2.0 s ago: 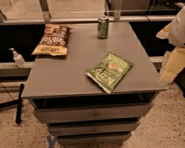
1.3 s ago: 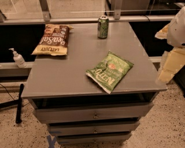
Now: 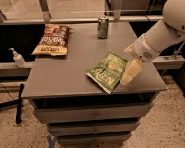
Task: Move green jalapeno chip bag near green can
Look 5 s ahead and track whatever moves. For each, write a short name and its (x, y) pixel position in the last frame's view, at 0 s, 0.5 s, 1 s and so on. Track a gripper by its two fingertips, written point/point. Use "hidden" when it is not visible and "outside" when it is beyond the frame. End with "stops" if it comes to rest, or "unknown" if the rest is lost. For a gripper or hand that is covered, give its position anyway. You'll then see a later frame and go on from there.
green jalapeno chip bag: (110, 71) (110, 71) (109, 74) (109, 76) (109, 76) (109, 76) (109, 76) (109, 76) (109, 76) (109, 76) (109, 73)
robot gripper: (123, 83)/(125, 51) (116, 79)/(119, 54) (110, 71)/(113, 58) (111, 64)/(111, 60) (112, 58)/(112, 55) (113, 55)/(113, 52) (113, 54)/(113, 51) (111, 61)/(114, 50) (109, 67)/(115, 48) (107, 71)/(114, 49) (107, 70)/(112, 56)

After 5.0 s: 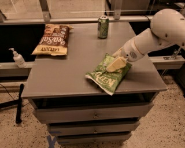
green jalapeno chip bag: (109, 73) (112, 69) (116, 64) (125, 51) (126, 49) (126, 44) (123, 36) (119, 35) (117, 34) (117, 36) (116, 40)
robot gripper: (107, 70)/(112, 56) (110, 66)/(114, 57) (115, 59)/(117, 54) (124, 47)/(126, 42) (125, 44)/(127, 39) (125, 40)/(127, 35) (123, 32)/(125, 27) (119, 31)/(122, 25) (117, 30)/(120, 25) (117, 33)/(120, 25) (114, 37)/(120, 24)

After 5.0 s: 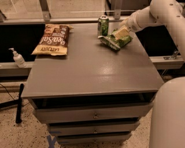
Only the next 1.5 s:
robot gripper: (114, 37)/(120, 24) (114, 40)/(126, 17) (119, 40)/(135, 14) (129, 42)/(145, 20)

